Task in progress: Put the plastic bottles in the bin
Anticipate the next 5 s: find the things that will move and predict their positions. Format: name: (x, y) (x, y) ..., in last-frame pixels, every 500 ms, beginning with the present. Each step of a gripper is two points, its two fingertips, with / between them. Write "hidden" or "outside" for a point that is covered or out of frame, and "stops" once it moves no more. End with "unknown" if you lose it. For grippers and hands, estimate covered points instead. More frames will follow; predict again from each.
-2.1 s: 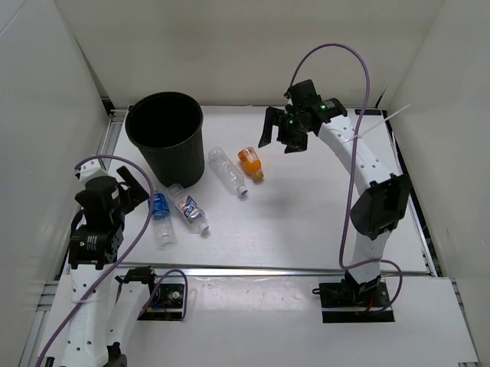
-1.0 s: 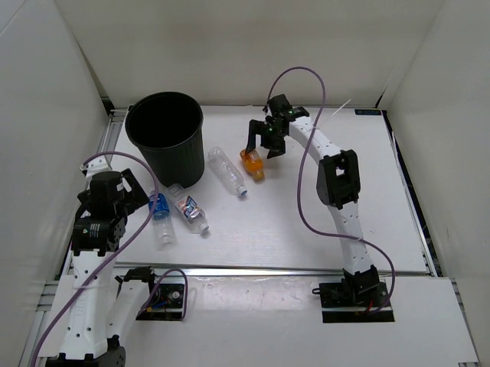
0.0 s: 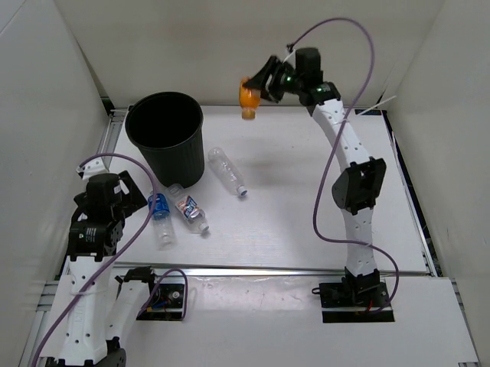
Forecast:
orange bottle: (249, 98) (204, 81) (183, 90) hidden hidden hidden hidden hidden hidden hidden hidden
clear unlabelled bottle: (227, 171) (227, 171) (227, 171) (227, 171) (227, 171) (226, 172) (222, 174) (227, 139) (233, 72) (191, 75) (177, 114)
robot's left gripper: (107, 209)/(136, 194) (112, 198)/(142, 186) (119, 199)/(151, 192) (121, 201)/(151, 189) (124, 210)/(149, 192) (127, 222)/(149, 202) (125, 228)/(150, 209) (124, 230)/(149, 211) (126, 220)/(151, 203) (122, 207)/(152, 196) (128, 211)/(157, 200)
robot's right gripper: (243, 86)/(252, 94) (197, 59)/(202, 67) (179, 77)/(189, 80) (180, 91)/(199, 93) (247, 102)/(267, 108) (230, 167)/(248, 169) (214, 174)/(232, 175) (229, 174)/(239, 176) (224, 78)/(233, 81) (165, 90)/(177, 87) (172, 97)/(196, 92)

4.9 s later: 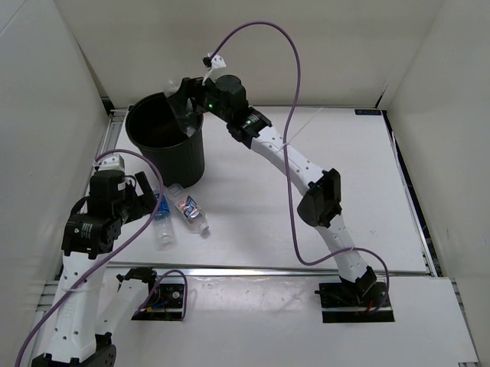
clear unlabelled bottle: (181, 109) (159, 142) (163, 140) (163, 140) (163, 140) hidden hidden (158, 141) stops
bottle with blue label: (162, 218) (162, 218) (162, 218) (160, 217) (157, 210) (146, 157) (173, 129) stops
robot's left gripper: (126, 209)/(155, 198) (138, 216)/(164, 202) (144, 230)/(166, 214) (146, 239)/(167, 222) (149, 231)/(162, 217) (110, 156)/(123, 138) (146, 121)/(169, 102) (145, 181)/(166, 162) (174, 207)/(195, 194) (180, 216)/(201, 203) (185, 214)/(202, 204)
robot's right gripper: (168, 98)/(190, 93) (206, 66)/(234, 59) (222, 93)/(250, 82) (234, 96)/(263, 84) (238, 100)/(268, 88) (238, 100)/(267, 88) (241, 103)/(271, 91) (263, 101)/(293, 91) (254, 105)/(283, 96) (261, 106)/(291, 97) (272, 109)/(303, 100)

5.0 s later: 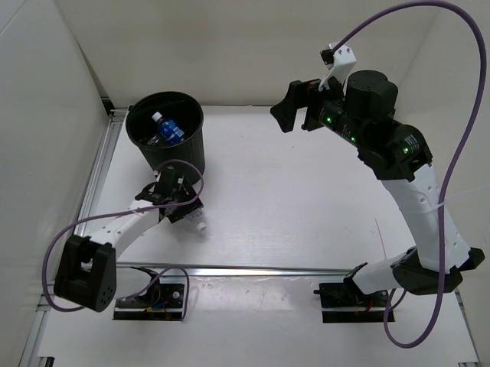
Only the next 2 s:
bottle with white, blue and orange label: (188, 207) (196, 160) (169, 106) (163, 126) (158, 141)
robot's left gripper: (185, 214)/(202, 204) (196, 165)/(215, 159) (161, 76)/(185, 69) (146, 105)/(171, 93) (120, 182)/(146, 166)
robot's right gripper: (272, 109)/(303, 100) (267, 111)/(297, 103) (259, 108)/(288, 101) (276, 107)/(306, 103) (283, 129)/(308, 134)

